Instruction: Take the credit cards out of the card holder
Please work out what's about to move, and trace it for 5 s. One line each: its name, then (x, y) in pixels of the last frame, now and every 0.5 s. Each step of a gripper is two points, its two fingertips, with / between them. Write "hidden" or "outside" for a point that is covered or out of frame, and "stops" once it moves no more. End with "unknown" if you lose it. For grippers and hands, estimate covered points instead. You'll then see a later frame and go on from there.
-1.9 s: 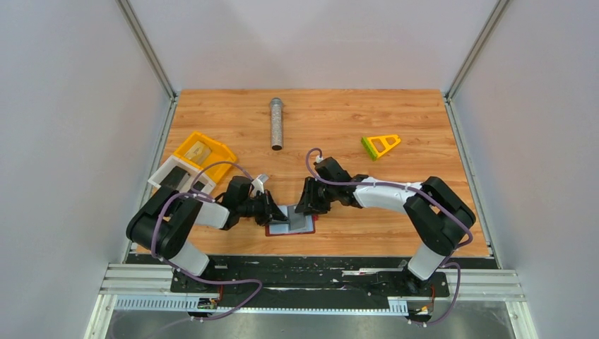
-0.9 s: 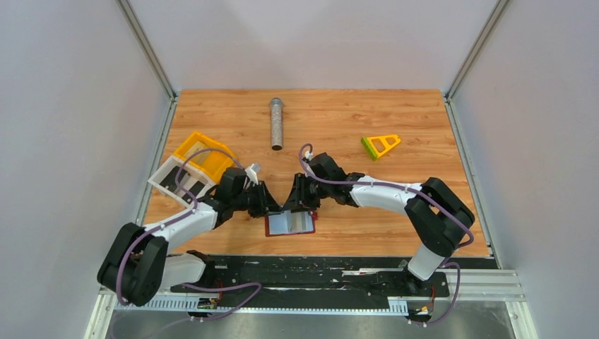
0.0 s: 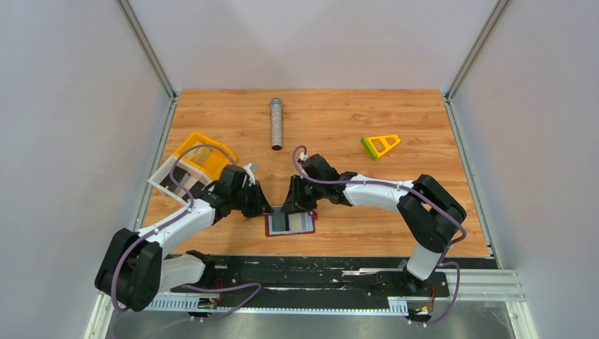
black credit card: (280, 221) (280, 220) (281, 220) (282, 219) (283, 219) (285, 218) (291, 216) (299, 208) (298, 193) (293, 196) (290, 198)
robot's left gripper: (274, 213)/(275, 212) (272, 219)/(272, 219) (273, 220)/(273, 220) (274, 220)/(274, 220) (274, 220)/(274, 220) (275, 219)/(275, 219) (276, 219)/(276, 219) (275, 217)/(279, 216) (273, 200)/(284, 191) (280, 197)/(288, 183) (283, 195)/(286, 189)
robot's right gripper: (282, 210)/(287, 211) (285, 214)/(289, 215) (285, 214)/(290, 215) (285, 214)/(289, 215) (288, 214)/(288, 214) (292, 213)/(292, 213) (299, 212)/(299, 212) (305, 205)/(305, 205) (303, 191)/(303, 191) (296, 195)/(296, 195) (295, 198)/(295, 198)

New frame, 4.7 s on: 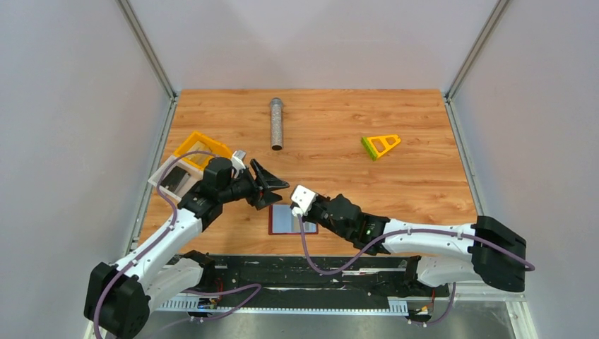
black credit card: (291, 199) (290, 198) (291, 196) (291, 191) (294, 193) (297, 190) (298, 189) (298, 188) (250, 163) (207, 159) (195, 166)
robot's left gripper: (281, 197)/(288, 183) (284, 193)/(285, 190) (285, 197)/(287, 191) (285, 194)/(285, 194) (287, 197)/(287, 197) (289, 194)/(289, 194) (291, 194)/(291, 194) (291, 193)/(291, 193) (253, 168)/(253, 168) (199, 168)/(199, 168) (181, 170)/(181, 170)
robot's right gripper: (295, 196)/(295, 196) (294, 198)/(294, 198) (292, 199)/(292, 199) (294, 208)/(298, 199) (310, 181)/(318, 176) (307, 192)/(314, 189) (306, 189)/(309, 187) (316, 181)/(319, 180) (316, 184)/(325, 180) (319, 193)/(332, 185) (319, 196)/(332, 186)

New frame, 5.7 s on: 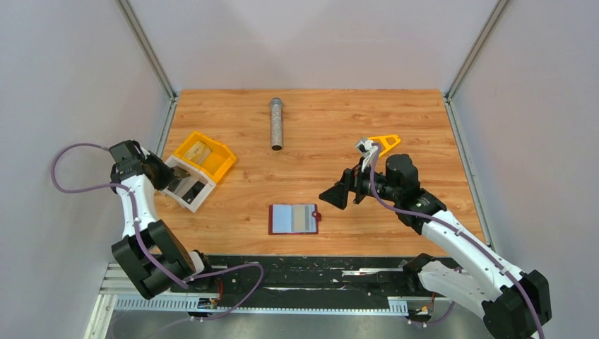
robot's left gripper: (178, 176)/(178, 176) (176, 178)/(176, 178) (175, 175)/(175, 175) (173, 173)/(173, 173) (169, 178)/(171, 176) (167, 183)/(171, 178) (165, 183)/(170, 177) (169, 175)/(174, 169) (195, 163)/(200, 159) (239, 186)/(244, 183) (273, 203)/(275, 201)
robot's right gripper: (320, 195)/(333, 185) (320, 195)/(334, 185) (320, 196)/(334, 185) (319, 196)/(333, 187) (319, 197)/(333, 187) (319, 197)/(333, 187) (319, 196)/(334, 187) (318, 195)/(334, 188) (318, 196)/(333, 195) (313, 203)/(326, 205) (294, 212)/(305, 213)

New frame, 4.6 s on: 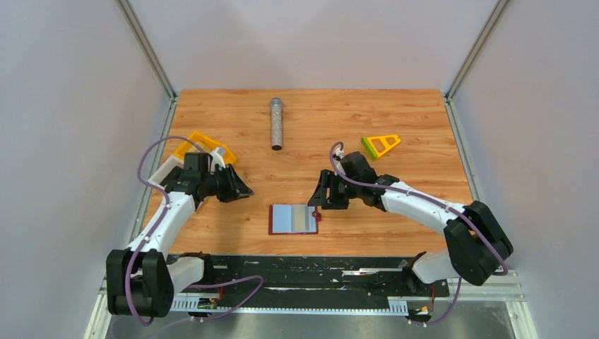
robot's left gripper: (249, 195)/(253, 192) (276, 204)/(278, 203) (276, 216)/(278, 215) (277, 216)/(279, 215) (277, 216)/(279, 215) (278, 216)/(280, 215) (278, 216)/(280, 215) (278, 217)/(280, 216) (275, 217)/(277, 216) (268, 202)/(272, 200) (279, 208)/(282, 206)
robot's right gripper: (309, 204)/(320, 206) (295, 212)/(306, 213) (299, 213)/(310, 215) (301, 213)/(313, 214) (300, 213)/(311, 215) (296, 213)/(307, 215) (295, 214)/(305, 216) (290, 212)/(301, 214) (279, 212)/(290, 213) (279, 213)/(289, 213) (301, 207)/(310, 208)

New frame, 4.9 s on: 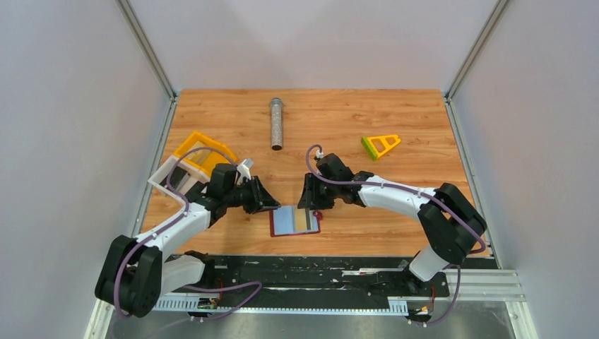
robot's left gripper: (277, 207)/(281, 205) (286, 212)/(289, 210) (289, 215)/(292, 213) (293, 214)/(296, 213) (294, 215)/(295, 214) (295, 213)/(295, 213) (295, 213)/(295, 213) (292, 214)/(292, 214) (292, 214)/(292, 214) (289, 214)/(289, 214) (287, 215)/(289, 214)
robot's right gripper: (299, 207)/(308, 207) (303, 209)/(310, 209) stops

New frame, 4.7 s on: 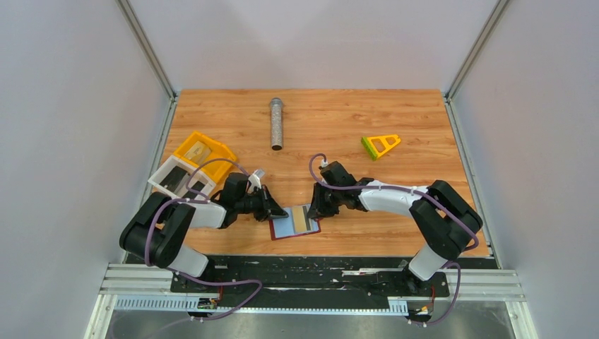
gold credit card: (301, 219) (301, 219) (301, 219) (301, 219) (299, 219) (297, 218) (292, 219) (284, 220) (282, 221) (279, 222) (276, 221)
robot's left gripper: (288, 215)/(288, 215) (288, 215)/(290, 213) (289, 216)/(292, 214) (292, 216)/(294, 215) (293, 215)/(294, 215) (292, 216)/(292, 216) (282, 214)/(282, 214) (275, 213)/(275, 213) stops
robot's right gripper: (308, 216)/(310, 216) (305, 214)/(308, 214) (305, 214)/(307, 214) (305, 214)/(307, 214) (304, 214)/(307, 214) (304, 214)/(307, 215) (305, 215)/(307, 215) (305, 213)/(308, 213) (287, 221)/(293, 213) (277, 240)/(285, 223) (280, 227)/(281, 225)

